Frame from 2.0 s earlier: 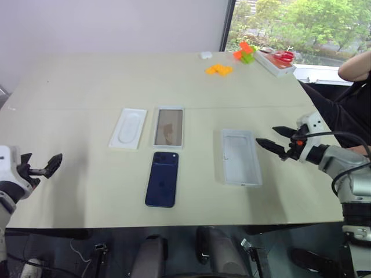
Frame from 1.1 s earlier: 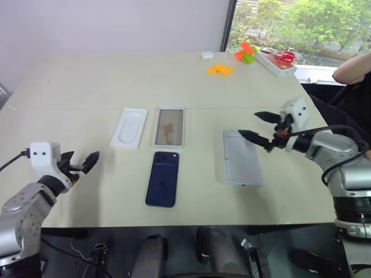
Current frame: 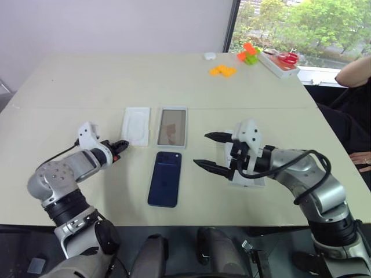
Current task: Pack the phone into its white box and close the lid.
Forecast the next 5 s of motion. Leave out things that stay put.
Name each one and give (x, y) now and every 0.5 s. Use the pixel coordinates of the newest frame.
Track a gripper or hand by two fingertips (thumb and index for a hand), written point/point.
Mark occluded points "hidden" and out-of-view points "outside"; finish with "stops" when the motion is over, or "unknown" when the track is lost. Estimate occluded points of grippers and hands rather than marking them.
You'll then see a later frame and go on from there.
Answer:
white molded insert tray: (136, 126) (134, 114) (154, 121) (161, 117) (172, 112) (175, 115) (171, 118) (168, 121) (171, 126) stops
left gripper: (127, 145)/(129, 142) (123, 137)/(125, 134) (144, 142)/(145, 139) (151, 138)/(152, 135) (161, 131)/(162, 128) (162, 131)/(163, 129) (158, 133)/(158, 129) (154, 135)/(154, 131) (155, 141)/(161, 133) (141, 132)/(144, 127) (132, 134)/(137, 130)
right gripper: (193, 160)/(204, 135) (193, 161)/(204, 136) (193, 160)/(203, 135) (192, 161)/(203, 136) (192, 162)/(203, 136) (197, 154)/(210, 132) (198, 153)/(210, 131) (197, 153)/(210, 131) (197, 153)/(210, 131) (197, 153)/(209, 131) (194, 151)/(208, 129)
human hand: (361, 152)/(349, 155) (356, 148)/(344, 151) (355, 147)/(343, 150) (357, 149)/(345, 152) (358, 150)/(346, 153) (362, 155)/(351, 157) (361, 152)/(350, 155) (355, 144)/(343, 144) (352, 138)/(339, 138) (355, 142)/(343, 144) (365, 153)/(354, 155)

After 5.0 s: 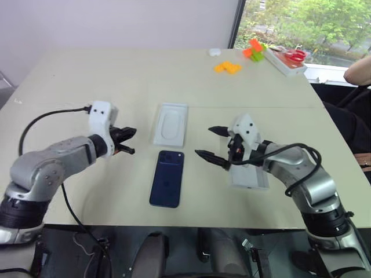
left gripper: (132, 134)/(137, 130) (166, 136)/(169, 134) (165, 133)/(167, 130) (164, 132)/(166, 130) (165, 133)/(168, 131) (166, 126)/(168, 124) (166, 118)/(169, 116) (165, 116)/(168, 114) (151, 123)/(155, 120) (127, 149)/(132, 144) (147, 168)/(152, 162)
right gripper: (194, 151)/(208, 129) (194, 149)/(208, 128) (193, 149)/(207, 128) (191, 150)/(206, 129) (190, 150)/(205, 129) (190, 150)/(205, 129) (190, 150)/(204, 129) (189, 150)/(203, 129) (189, 152)/(203, 131) (190, 159)/(201, 139) (189, 169)/(193, 164)
human hand: (365, 153)/(354, 155) (361, 151)/(350, 153) (360, 149)/(348, 152) (359, 148)/(348, 151) (359, 148)/(348, 151) (358, 147)/(346, 149) (357, 146)/(345, 148) (357, 146)/(345, 147) (358, 146)/(346, 147) (360, 149)/(349, 152) (361, 152)/(350, 154)

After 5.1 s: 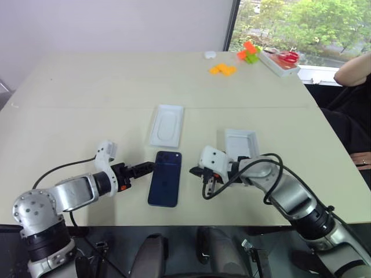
white molded insert tray: (166, 126) (166, 126) (166, 126) (166, 126) (166, 126) (166, 126) (166, 126) (166, 126) (171, 134) (183, 155) (191, 167)
white box base: (166, 127) (166, 127) (166, 127) (166, 127) (166, 127) (166, 127) (166, 127) (166, 127) (171, 136) (183, 156) (191, 167)
dark blue phone: (163, 179) (162, 180) (162, 181) (162, 181) (163, 178) (134, 174) (124, 168) (124, 165) (126, 163) (130, 165) (141, 162)
left gripper: (151, 171)/(157, 165) (155, 177)/(160, 171) (159, 180)/(163, 176) (162, 183)/(165, 179) (161, 183)/(163, 180) (132, 179)/(134, 175) (124, 172)/(127, 169) (123, 169)/(126, 165) (126, 167)/(129, 163) (130, 168)/(133, 164) (141, 166)/(144, 163)
right gripper: (189, 171)/(191, 169) (184, 175)/(186, 172) (177, 175)/(179, 172) (173, 174)/(175, 172) (177, 170)/(180, 167) (176, 150)/(179, 137) (169, 152)/(173, 138) (168, 151)/(169, 143) (174, 159)/(175, 155) (190, 182)/(191, 179) (201, 195)/(201, 188)
human hand: (362, 152)/(350, 155) (359, 150)/(347, 152) (357, 147)/(345, 148) (355, 145)/(343, 146) (355, 145)/(343, 147) (355, 145)/(343, 148) (358, 147)/(346, 150) (359, 148)/(347, 151) (358, 147)/(346, 150) (356, 145)/(344, 147) (357, 145)/(345, 147)

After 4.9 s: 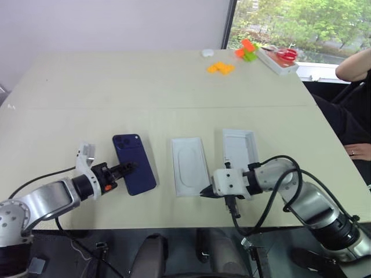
dark blue phone: (134, 164) (168, 153) (190, 161) (190, 164) (190, 166) (191, 166) (192, 166) (192, 166) (192, 166) (194, 166) (196, 167)
left gripper: (134, 168)/(137, 164) (166, 158)/(169, 155) (188, 164)/(191, 161) (187, 169)/(191, 165) (187, 169)/(194, 163) (175, 158)/(185, 153) (136, 137)/(148, 131) (121, 151)/(140, 156) (134, 155)/(148, 165) (155, 163)/(161, 168) (177, 172)/(179, 173)
right gripper: (200, 196)/(200, 193) (206, 192)/(205, 171) (217, 186)/(217, 167) (218, 186)/(219, 167) (218, 186)/(220, 167) (217, 183)/(219, 165) (214, 176)/(217, 158) (216, 168)/(221, 151) (215, 162)/(219, 150) (214, 162)/(216, 160) (212, 168)/(214, 166)
human hand: (356, 144)/(344, 146) (362, 149)/(351, 151) (361, 148)/(349, 149) (360, 147)/(348, 149) (360, 147)/(348, 149) (360, 147)/(349, 149) (360, 148)/(349, 149) (359, 147)/(348, 148) stops

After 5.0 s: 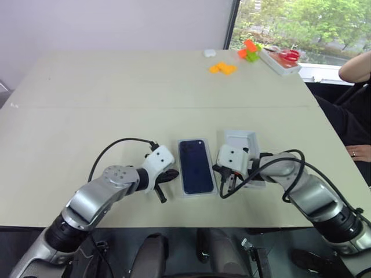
white box lid with phone picture: (244, 158) (245, 158) (245, 158) (246, 158) (248, 158) (246, 152) (212, 123) (163, 135) (169, 155) (184, 160) (190, 162)
left gripper: (177, 172)/(179, 173) (179, 169)/(181, 171) (181, 168)/(183, 170) (183, 167)/(184, 169) (172, 175)/(175, 176) (172, 176)/(175, 177) (158, 162)/(161, 162) (136, 140)/(137, 138) (147, 141)/(149, 140) (175, 147)/(178, 145) (186, 153)/(188, 152)
right gripper: (212, 168)/(214, 166) (214, 171)/(217, 164) (215, 173)/(219, 160) (216, 176)/(221, 156) (224, 168)/(228, 163) (231, 160)/(234, 162) (206, 129)/(209, 131) (157, 129)/(161, 133) (163, 144)/(168, 149) (194, 136)/(198, 139) (209, 135)/(212, 138)

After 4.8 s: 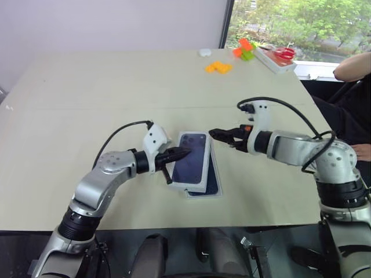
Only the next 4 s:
white box lid with phone picture: (190, 162) (190, 162) (190, 162) (194, 163) (198, 166) (202, 168) stops
left gripper: (189, 151)/(192, 150) (181, 156)/(183, 155) (172, 160)/(174, 160) (174, 163)/(176, 163) (178, 167)/(180, 167) (181, 170)/(183, 171) (178, 162)/(181, 162) (174, 149)/(177, 149) (170, 137)/(173, 136)
right gripper: (209, 131)/(212, 135) (211, 141)/(213, 143) (212, 151)/(215, 150) (212, 157)/(215, 155) (215, 159)/(217, 157) (217, 162)/(219, 160) (217, 161)/(220, 159) (218, 159)/(221, 158) (219, 158)/(221, 157)

